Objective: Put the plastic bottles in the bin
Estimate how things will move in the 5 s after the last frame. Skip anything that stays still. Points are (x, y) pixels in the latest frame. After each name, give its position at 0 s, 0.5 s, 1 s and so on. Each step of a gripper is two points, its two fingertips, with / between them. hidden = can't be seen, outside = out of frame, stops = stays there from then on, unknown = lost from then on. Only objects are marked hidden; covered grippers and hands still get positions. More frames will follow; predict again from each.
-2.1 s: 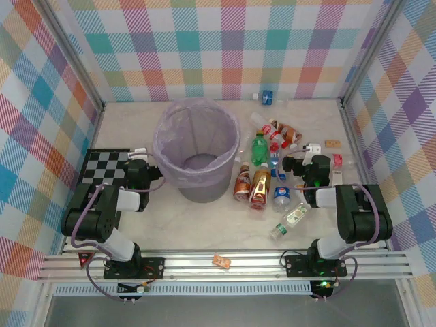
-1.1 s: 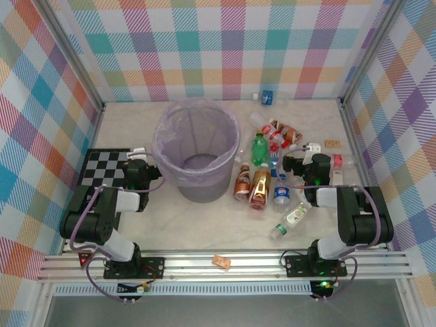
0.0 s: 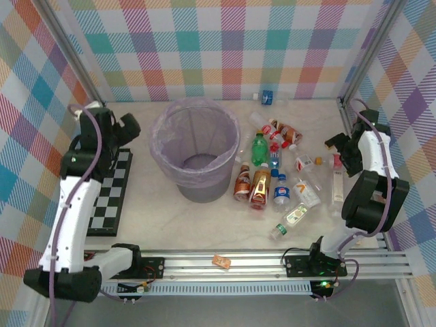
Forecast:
clear bottle with red label and yellow cap: (338, 161) (338, 161) (338, 161) (337, 160) (338, 155) (327, 138) (286, 120) (221, 126) (193, 144) hidden hidden
robot's left gripper: (103, 137)/(130, 123) (147, 132)/(174, 127) (154, 136)/(181, 132) (156, 142)/(183, 139) (158, 141)/(184, 138) (160, 140)/(186, 138) (160, 140)/(186, 138) (147, 137)/(172, 132) (143, 143)/(165, 137) (147, 150)/(165, 144) (150, 149)/(167, 143)
robot's right gripper: (331, 150)/(346, 170) (339, 152)/(350, 173) (340, 151)/(350, 171) (342, 150)/(349, 164) (343, 146)/(349, 158) (344, 130)/(351, 142) (283, 97)/(293, 104) (203, 108)/(214, 109) (185, 141)/(197, 138) (191, 160)/(206, 156) (187, 161)/(208, 155)

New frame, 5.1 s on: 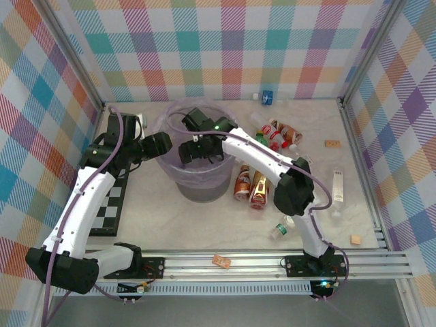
clear bottle with blue label and white cap: (271, 97) (271, 97) hidden (271, 97) (271, 97) (271, 97) (272, 98) (280, 99) (294, 100) (307, 100) (309, 102)
robot's left gripper: (150, 149)/(167, 143) (151, 149)/(168, 143) (152, 147)/(169, 141) (153, 146)/(170, 140) (152, 144)/(170, 138) (152, 145)/(170, 139) (151, 144)/(169, 138) (151, 142)/(169, 135) stops
robot's right gripper: (186, 157)/(207, 151) (206, 110)/(231, 104) (279, 95)/(298, 107) (271, 96)/(282, 112) (269, 98)/(275, 115) (277, 89)/(279, 106) (279, 94)/(281, 104) (284, 97)/(286, 107) (287, 101)/(290, 111) (304, 97)/(308, 114) (313, 95)/(313, 112)

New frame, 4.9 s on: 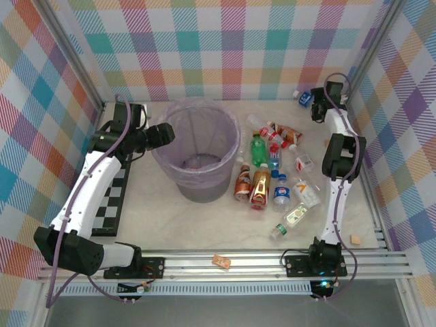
clear bottle with blue label and white cap: (309, 102) (309, 103) (309, 104) (314, 102) (279, 86) (228, 121) (201, 147) (201, 160) stops
robot's left gripper: (152, 140)/(170, 134) (153, 140)/(171, 134) (152, 137)/(170, 131) (153, 135)/(171, 128) (149, 131)/(168, 126) (149, 141)/(167, 139) (154, 141)/(171, 139) stops
robot's right gripper: (313, 94)/(314, 111) (315, 95)/(314, 111) (316, 100)/(315, 110) (322, 97)/(322, 108) (286, 78)/(291, 87) (216, 108)/(227, 110) (196, 141)/(207, 138) (194, 155)/(205, 151) (189, 152)/(208, 146) (234, 121)/(261, 114) (333, 159)/(361, 169)

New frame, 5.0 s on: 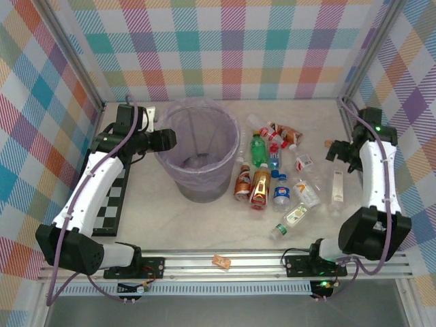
tall clear bottle with cream label: (337, 190) (337, 190) (337, 190) (335, 187) (333, 166) (318, 146) (273, 131) (225, 126) (194, 143) (198, 156) (199, 158)
robot's right gripper: (333, 159)/(361, 168) (333, 166)/(355, 179) (329, 168)/(346, 180) (333, 171)/(345, 180) (348, 143)/(360, 152) (316, 111)/(328, 118) (272, 92)/(281, 97) (203, 85)/(213, 86) (176, 121)/(189, 122) (189, 141)/(202, 142) (185, 141)/(204, 141)

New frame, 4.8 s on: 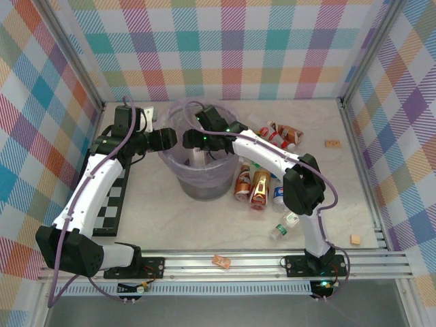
clear bottle with green neck band: (292, 219) (292, 219) (292, 219) (292, 219) (292, 219) (292, 219) (291, 218) (290, 217) (290, 218) (291, 217) (282, 174)
robot's right gripper: (187, 141)/(203, 142) (179, 133)/(203, 131) (220, 120)/(247, 117) (282, 167)/(310, 176) (290, 204)/(313, 220) (286, 211)/(304, 227) (287, 213)/(301, 225) (287, 204)/(300, 215) (286, 204)/(302, 215) (288, 210)/(299, 218) (289, 185)/(300, 192)

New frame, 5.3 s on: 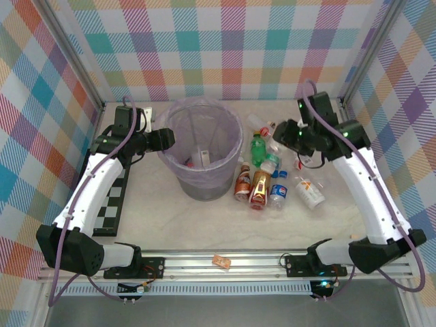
clear bottle with green neck band: (276, 148) (247, 147) (219, 146) (215, 154) (215, 157) stops
bottle with gold and red label: (260, 187) (260, 187) (260, 187) (260, 187) (260, 187) (260, 187) (260, 187) (260, 187) (260, 187) (264, 186) (270, 179)
Pepsi bottle with blue cap: (278, 191) (278, 191) (278, 191) (278, 191) hidden (278, 191) (278, 191) (278, 191) (281, 192) (288, 192) (287, 192)
robot's right gripper: (278, 136)/(289, 142) (223, 113)/(234, 115) (205, 135)/(217, 135) (211, 149)/(225, 147) (205, 150)/(226, 148) (216, 129)/(242, 127) (278, 149)/(304, 155) (260, 185)/(279, 191) (253, 186)/(271, 193) (255, 187)/(270, 193) (267, 172)/(281, 177)

